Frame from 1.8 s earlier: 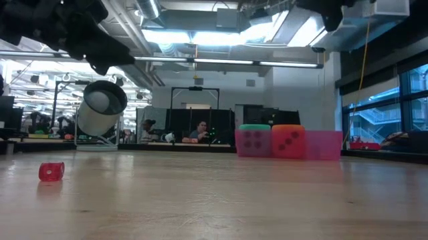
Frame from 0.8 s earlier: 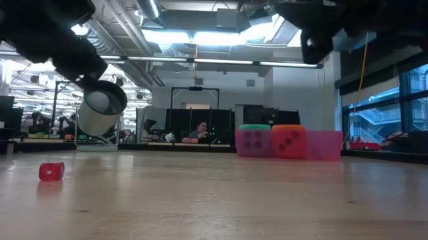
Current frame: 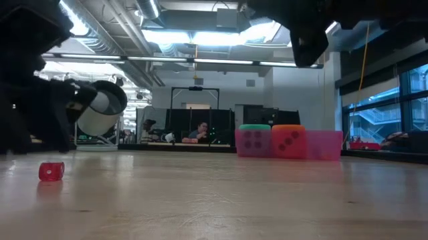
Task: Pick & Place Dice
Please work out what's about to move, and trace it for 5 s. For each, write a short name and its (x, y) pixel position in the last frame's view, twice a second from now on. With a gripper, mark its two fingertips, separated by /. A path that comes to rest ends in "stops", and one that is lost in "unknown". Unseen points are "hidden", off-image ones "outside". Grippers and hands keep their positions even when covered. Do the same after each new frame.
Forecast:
robot's left gripper: (67, 149)/(31, 150) (66, 178)/(28, 186) (49, 190)/(29, 195) (60, 152)/(51, 152) (146, 59)/(143, 58) (171, 59)/(170, 60) (188, 56)/(187, 57) (202, 63)/(201, 65) (208, 57)/(208, 58) stops
robot's right gripper: outside/(248, 4) outside outside outside outside/(241, 16) (208, 29)/(210, 49) (203, 55)/(206, 72) (203, 55)/(205, 72) (198, 44)/(200, 62) (198, 48)/(200, 65) (199, 52)/(200, 62)

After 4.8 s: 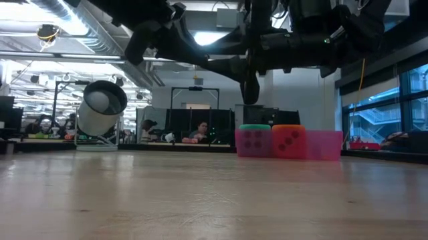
small red die: hidden hidden hidden (201, 57) (213, 43) (245, 24) (286, 35) hidden hidden hidden hidden
robot's left gripper: (207, 58)/(206, 60) (206, 57)/(205, 59) (207, 54)/(205, 58) (206, 48)/(202, 54) (178, 7)/(174, 9) (149, 18)/(144, 14) (141, 38)/(138, 32) (144, 45)/(143, 40) (146, 54)/(145, 49) (147, 61)/(146, 57) (157, 69)/(156, 65)
robot's right gripper: (198, 51)/(200, 63) (199, 52)/(200, 62) (199, 54)/(200, 59) (199, 52)/(199, 57) (202, 38)/(202, 44) (244, 18)/(245, 21) (285, 34)/(286, 35) (315, 52)/(316, 53) (330, 39)/(329, 41) (330, 75)/(330, 75) (320, 72)/(321, 73)

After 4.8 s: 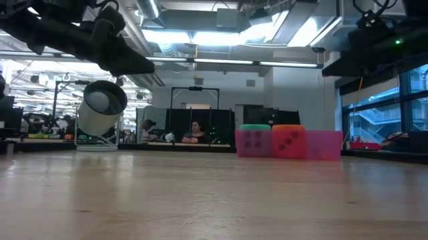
small red die: hidden hidden hidden hidden hidden (322, 131) (319, 132) (321, 144) (323, 151) (322, 151) hidden
robot's left gripper: (153, 69)/(153, 66) (158, 69)/(157, 65) (157, 70)/(156, 66) (156, 75)/(154, 71) (155, 77)/(153, 74) (155, 78)/(153, 74) (157, 84)/(155, 80) stops
robot's right gripper: (324, 73)/(326, 74) (315, 77)/(316, 78) (309, 104)/(310, 105) (304, 111)/(305, 111) (312, 133)/(313, 133) (319, 137)/(319, 137) (317, 137)/(318, 137) (318, 147)/(319, 147) (320, 156)/(320, 156) (320, 157)/(320, 155) (319, 150)/(319, 147)

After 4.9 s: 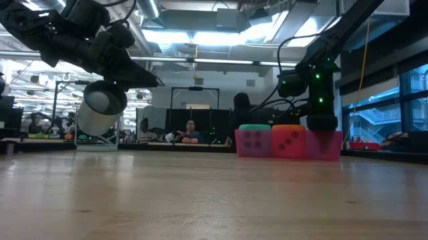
robot's left gripper: (158, 83)/(156, 79) (157, 84)/(156, 80) (159, 81)/(157, 77) (153, 33)/(150, 27) (129, 18)/(129, 18) (125, 40)/(125, 40) (118, 50)/(118, 50) (118, 64)/(118, 64) (118, 69)/(118, 69) stops
robot's right gripper: (321, 156)/(322, 153) (315, 138)/(316, 137) (304, 107)/(306, 109) (294, 38)/(294, 38) (315, 14)/(314, 14) (338, 17)/(338, 17) (336, 40)/(336, 40) (333, 63)/(333, 63) (334, 64)/(333, 64) stops

